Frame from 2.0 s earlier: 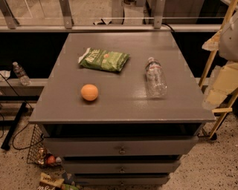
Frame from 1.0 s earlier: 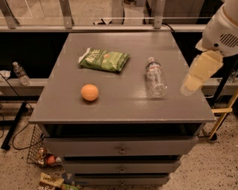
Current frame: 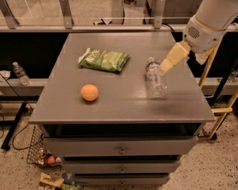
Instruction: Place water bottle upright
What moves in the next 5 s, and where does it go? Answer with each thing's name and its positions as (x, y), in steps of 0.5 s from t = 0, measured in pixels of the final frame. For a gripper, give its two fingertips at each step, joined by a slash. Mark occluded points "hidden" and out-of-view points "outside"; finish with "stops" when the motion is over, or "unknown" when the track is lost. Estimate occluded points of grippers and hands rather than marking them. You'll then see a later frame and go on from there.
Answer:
clear plastic water bottle: (156, 78) (156, 78) (156, 78) (157, 78) (159, 77) (161, 75) (163, 70) (162, 64) (163, 59) (163, 54) (160, 54)
robot gripper with tan fingers: (159, 73)/(201, 63) (149, 72)/(192, 65) (142, 73)/(184, 66) (140, 75)/(178, 68) (144, 77)/(173, 71) (148, 77)/(169, 71) (151, 73)/(167, 66) (150, 67)/(163, 61) (151, 63)/(162, 56) (152, 59)/(162, 51) (149, 59)/(160, 50)

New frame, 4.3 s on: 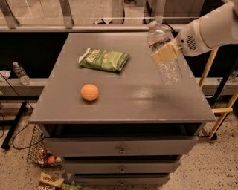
clear plastic water bottle: (164, 54) (161, 54) (159, 54) (155, 55) (150, 56) (152, 58) (152, 61) (150, 63) (149, 63) (147, 63) (146, 63)
robot gripper with tan fingers: (153, 59)/(163, 52) (150, 59)/(161, 51) (148, 59)/(159, 50) (145, 61)/(156, 50) (141, 63)/(153, 50) (143, 65)/(156, 53) (142, 67)/(155, 55) (140, 69)/(154, 56) (139, 69)/(152, 56) (137, 69)/(152, 55) (131, 79)/(155, 50)

